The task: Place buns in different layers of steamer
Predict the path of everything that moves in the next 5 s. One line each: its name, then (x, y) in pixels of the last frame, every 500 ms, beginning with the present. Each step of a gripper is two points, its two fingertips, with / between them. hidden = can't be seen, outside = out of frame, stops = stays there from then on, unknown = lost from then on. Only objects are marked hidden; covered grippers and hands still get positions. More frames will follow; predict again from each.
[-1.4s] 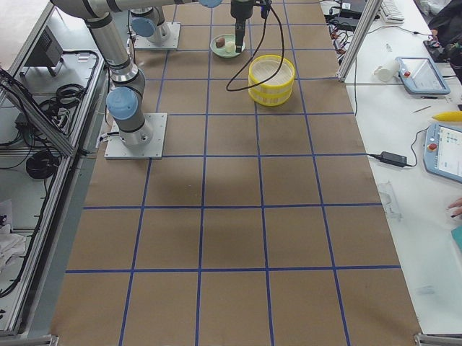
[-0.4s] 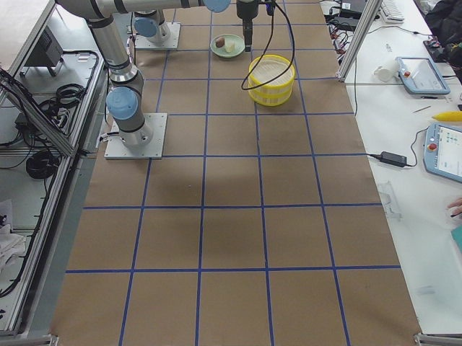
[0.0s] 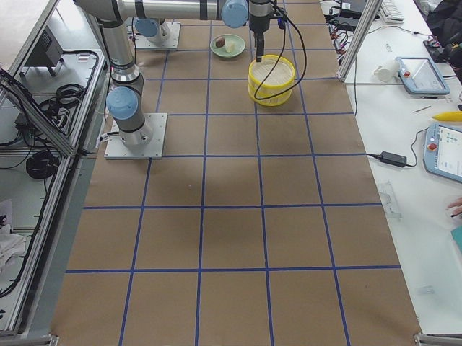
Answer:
yellow steamer layer: (271, 75) (271, 75) (271, 75) (272, 75) (273, 74) (273, 74) (275, 71) (277, 79) (278, 96) stops
white bun: (230, 47) hidden hidden hidden hidden hidden hidden hidden (272, 30) (273, 43) (275, 58)
right gripper: (259, 61)/(259, 57) (266, 74)/(266, 69) (272, 86)/(272, 81) (277, 95)/(277, 89) (277, 93)/(277, 88) (277, 90)/(277, 87) (279, 88)/(279, 85) (281, 97)/(281, 94) (282, 113)/(282, 110) stops
left gripper: outside outside outside (226, 40)/(234, 43) (227, 42)/(234, 45) (227, 44)/(234, 47) (242, 29)/(249, 32) (257, 23)/(263, 25) (270, 26)/(275, 26) (272, 39)/(278, 39) (273, 55)/(280, 55)

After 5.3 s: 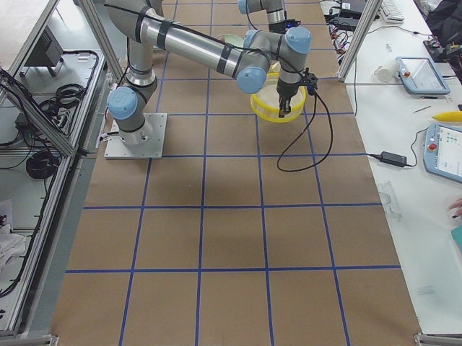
yellow steamer layer: (278, 100) (278, 100) (278, 100) (279, 84) (280, 71) (275, 70) (274, 70) (274, 71) (274, 72) stops
right gripper: (282, 117)/(282, 114) (281, 116)/(281, 114) (281, 116)/(281, 113) (282, 101)/(282, 98) (281, 87)/(281, 84) (276, 87)/(276, 84) (275, 88)/(275, 85) stops
left gripper: (274, 64)/(281, 64) (273, 57)/(281, 57) (272, 49)/(282, 49) (260, 35)/(269, 36) (245, 25)/(253, 27) (229, 31)/(238, 34) (224, 35)/(232, 39) (221, 39)/(229, 43) stops

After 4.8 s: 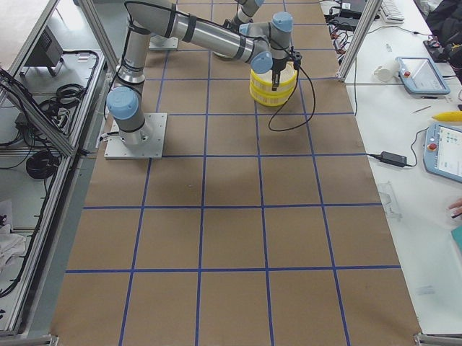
brown bun: hidden hidden hidden hidden hidden hidden (276, 33) (276, 45) (279, 61) (285, 71) (289, 77)
right gripper: (274, 90)/(274, 87) (274, 91)/(274, 87) (274, 93)/(274, 88) (273, 90)/(273, 85) (270, 78)/(270, 73) (267, 66)/(267, 61) (264, 62)/(264, 57) stops
left gripper: (219, 40)/(225, 44) (225, 38)/(231, 41) (231, 35)/(237, 38) (239, 32)/(245, 35) (250, 29)/(257, 32) (262, 26)/(269, 28) (270, 30)/(277, 30) (274, 43)/(280, 42) (274, 54)/(281, 54) (273, 51)/(281, 52) (270, 42)/(279, 43)

